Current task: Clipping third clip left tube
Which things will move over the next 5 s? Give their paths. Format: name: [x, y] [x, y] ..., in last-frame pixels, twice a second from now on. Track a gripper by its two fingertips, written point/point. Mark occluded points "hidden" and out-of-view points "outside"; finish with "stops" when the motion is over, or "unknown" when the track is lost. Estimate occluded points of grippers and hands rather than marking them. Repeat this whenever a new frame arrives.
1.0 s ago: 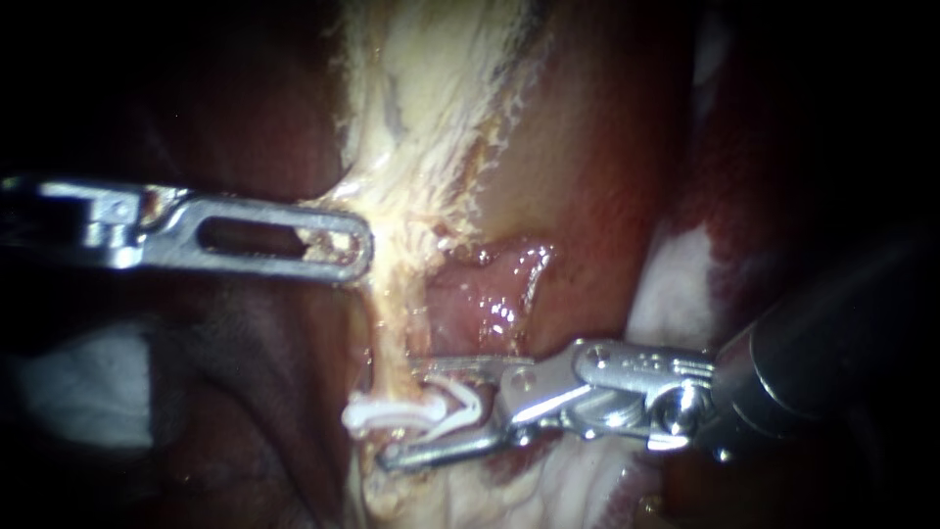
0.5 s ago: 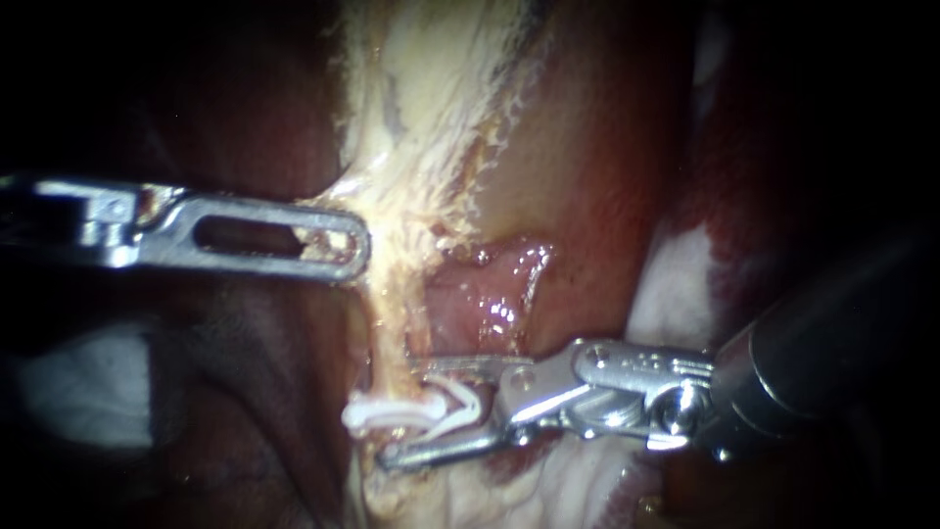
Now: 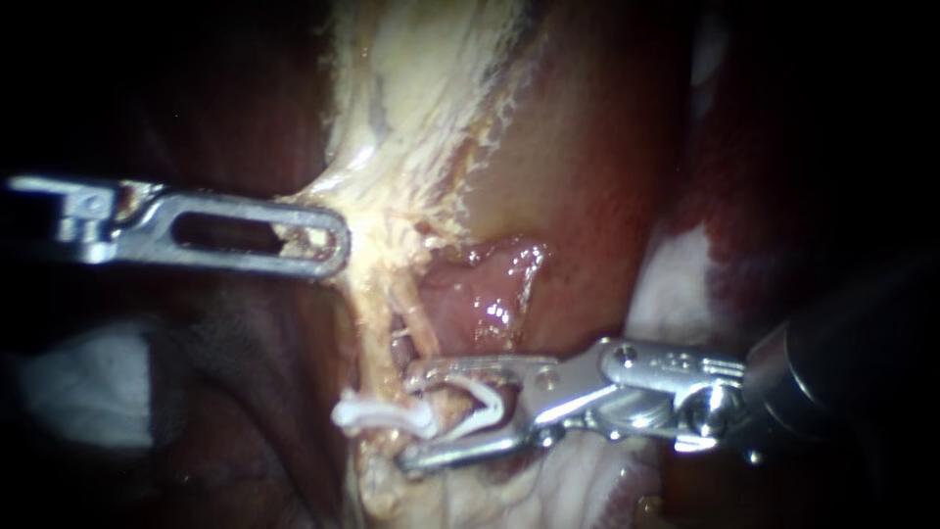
white surgical clip: [458, 411] [495, 402] [462, 386] [434, 383] [419, 378] [410, 406] [389, 394] [364, 372] [340, 350] [336, 340] [337, 334]
white surgical clip: [383, 416] [376, 410] [371, 406] [367, 407] [369, 407] [366, 424] [369, 423] [374, 418] stops
left gripper: [350, 245]/[339, 237] [334, 242]/[323, 234] [327, 243]/[317, 236] [325, 247]/[315, 240] [327, 260]/[317, 251] stops
right gripper: [398, 464]/[408, 373] [430, 458]/[432, 363] [399, 443]/[400, 344] [372, 439]/[375, 342] [357, 432]/[369, 339] [347, 466]/[374, 363] [324, 456]/[346, 355] [298, 435]/[309, 340] [271, 414]/[273, 325] [269, 395]/[269, 322] [272, 376]/[274, 323]

